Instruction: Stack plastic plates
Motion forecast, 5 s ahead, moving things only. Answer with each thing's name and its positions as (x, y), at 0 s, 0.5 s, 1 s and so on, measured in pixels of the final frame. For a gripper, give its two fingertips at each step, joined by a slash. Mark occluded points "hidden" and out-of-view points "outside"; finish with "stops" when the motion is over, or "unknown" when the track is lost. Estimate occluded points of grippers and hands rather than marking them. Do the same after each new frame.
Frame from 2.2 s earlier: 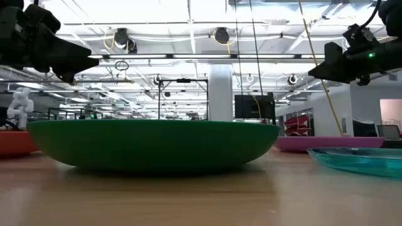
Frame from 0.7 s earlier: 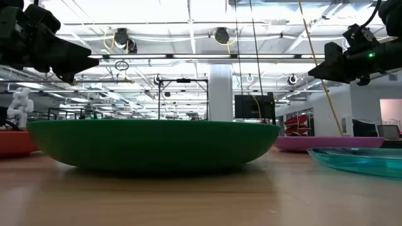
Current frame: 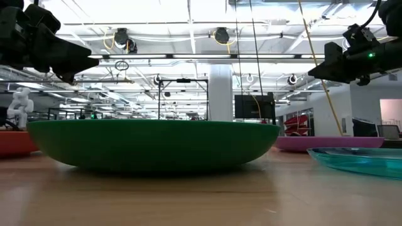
dark green plate: (154, 146) (154, 146) (154, 146) (154, 146) (154, 146) (154, 146) (154, 146) (154, 146) (158, 124) (169, 71) (174, 59)
robot's left gripper: (98, 63)/(90, 54) (99, 60)/(91, 57) (92, 10)/outside outside (125, 38)/(130, 19) (87, 99)/(101, 86) (103, 116)/(117, 107) (112, 138)/(125, 132) (112, 149)/(119, 147) (126, 123)/(126, 122) (145, 76)/(145, 75)
robot's right gripper: (310, 74)/(315, 76) (310, 73)/(315, 75) (301, 63)/(304, 68) (290, 42)/(293, 47) (289, 39)/(294, 42) (290, 43)/(294, 45) (293, 53)/(297, 55) (295, 58)/(299, 60) (296, 59)/(300, 61) stops

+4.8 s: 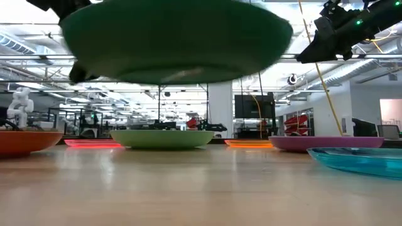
dark green plate: (176, 40) (171, 89) (161, 112) (157, 119) (164, 130) (166, 133) stops
robot's left gripper: (138, 80)/(139, 79) (143, 91)/(143, 91) (129, 104)/(129, 104) (129, 109)/(131, 108) (126, 110)/(133, 107) (165, 81)/(169, 76) (186, 33)/(188, 28) (166, 25)/(168, 19) (154, 10)/(153, 1) stops
robot's right gripper: (297, 61)/(301, 63) (297, 61)/(301, 63) (297, 61)/(301, 63) (297, 61)/(301, 63) (297, 61)/(301, 63) (291, 66)/(295, 70) (276, 85)/(280, 91) (261, 85)/(266, 92) (296, 122)/(302, 125) (312, 145)/(316, 145) (314, 156)/(316, 155)

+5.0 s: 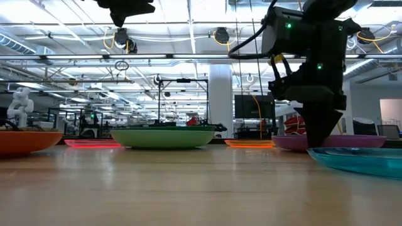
purple plate: (329, 143) (318, 131) (278, 107) (227, 96) (187, 106) (168, 127) (166, 126) hidden hidden hidden hidden
robot's left gripper: (154, 10)/(153, 1) (155, 9)/outside outside outside outside outside outside outside (124, 10)/(124, 1) (131, 33)/(133, 25) (57, 109)/(54, 107)
robot's right gripper: (314, 156)/(316, 155) (317, 128)/(317, 127) (271, 98)/(271, 98) (223, 90)/(223, 89) (182, 103)/(182, 103) (179, 129)/(179, 129) (172, 127)/(171, 125) (191, 113)/(189, 110) (214, 66)/(212, 66) (240, 37)/(238, 38) (251, 19)/(249, 20)

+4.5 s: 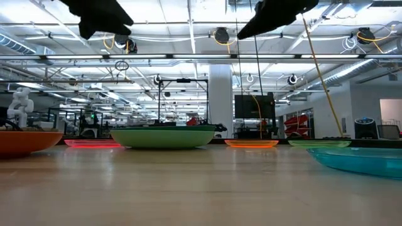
opaque orange plate: (9, 143) (9, 143) (9, 143) (9, 143) (9, 143) (9, 143) (11, 144) (28, 132) (87, 77) (164, 73) (163, 94)
robot's left gripper: (131, 33)/(133, 25) (57, 109)/(54, 107) (66, 127)/(55, 128) (75, 128)/(63, 129) (70, 135)/(57, 135) (69, 137)/(57, 137) (66, 141)/(56, 141) (59, 137)/(58, 137) (129, 67)/(129, 67) (143, 77)/(143, 77) (140, 112)/(141, 112)
robot's right gripper: (240, 37)/(238, 38) (251, 19)/(249, 20) (255, 29)/(253, 30) (256, 32)/(254, 33) (258, 35)/(256, 36) (258, 35)/(256, 36) (258, 35)/(256, 36) (258, 35)/(256, 36) (258, 35)/(256, 36) (259, 36)/(257, 38) (260, 39)/(258, 40)

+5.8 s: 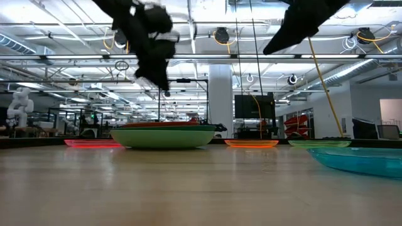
translucent orange plate: (251, 144) (251, 144) (251, 144) (251, 144) (251, 144) (249, 139) (242, 128) (236, 117) (203, 79) (170, 104) (161, 116)
robot's left gripper: (166, 91)/(168, 90) (193, 35)/(193, 32) (181, 39)/(181, 37) (150, 20)/(149, 17) (135, 17)/(134, 13) (135, 16)/(134, 12) (135, 16)/(134, 12) (135, 16)/(134, 12) (135, 13)/(135, 10) (138, 11)/(137, 7) (137, 14)/(136, 10)
robot's right gripper: (264, 51)/(264, 53) (249, 76)/(251, 77) (247, 115)/(248, 115) (245, 126)/(245, 125) (241, 142)/(242, 139) (242, 148)/(243, 146) (243, 146)/(243, 146) (232, 112)/(232, 112) (200, 70)/(200, 70) (168, 96)/(168, 96) (160, 110)/(160, 110)

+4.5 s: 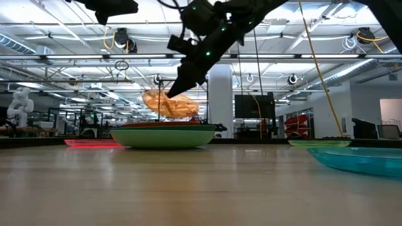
translucent orange plate: (170, 104) (161, 116) (161, 116) (161, 121) hidden hidden hidden hidden hidden hidden hidden
translucent lime green plate: (320, 144) (320, 144) (320, 144) (320, 144) (320, 144) (320, 144) (320, 144) (320, 144) (318, 143) (312, 142) (305, 141)
robot's left gripper: (138, 11)/(137, 7) (137, 14)/(136, 10) (137, 14)/(136, 10) (136, 16)/(136, 12) (136, 16)/(136, 12) stops
robot's right gripper: (168, 96)/(168, 96) (160, 110)/(160, 110) (160, 110)/(160, 110) (163, 114)/(164, 113) (184, 112)/(186, 112) (237, 106)/(239, 107) (285, 132)/(290, 131) (293, 143)/(299, 141) (294, 148)/(300, 146) (294, 147)/(295, 147) (289, 138)/(289, 138)

